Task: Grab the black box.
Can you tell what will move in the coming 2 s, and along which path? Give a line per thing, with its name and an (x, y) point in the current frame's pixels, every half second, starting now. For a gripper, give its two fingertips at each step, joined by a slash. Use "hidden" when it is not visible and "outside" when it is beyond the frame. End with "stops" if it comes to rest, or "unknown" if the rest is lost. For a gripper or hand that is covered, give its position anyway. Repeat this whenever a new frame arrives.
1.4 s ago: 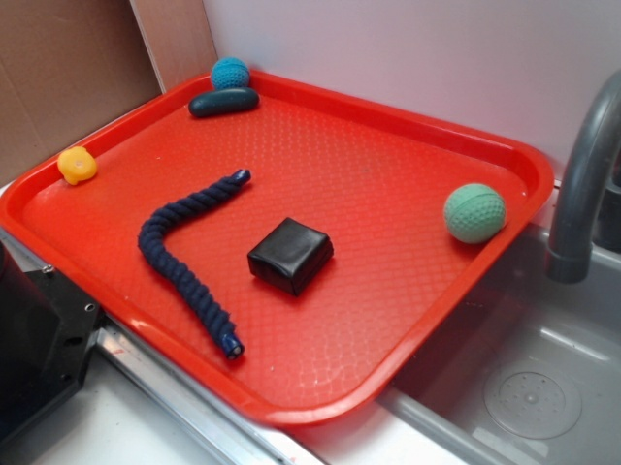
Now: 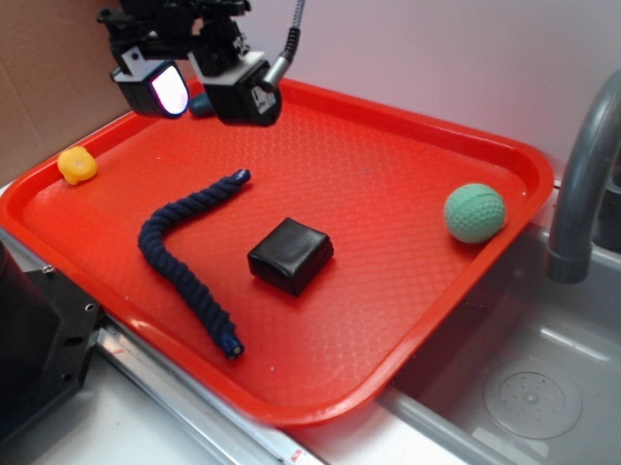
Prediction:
black box: (290, 256) (290, 256) (289, 253) (237, 204) (156, 100)
robot's right gripper: (193, 112)/(264, 113) (251, 230)/(326, 251) (267, 248)/(336, 271) (258, 238)/(315, 256) (132, 111)/(189, 112)

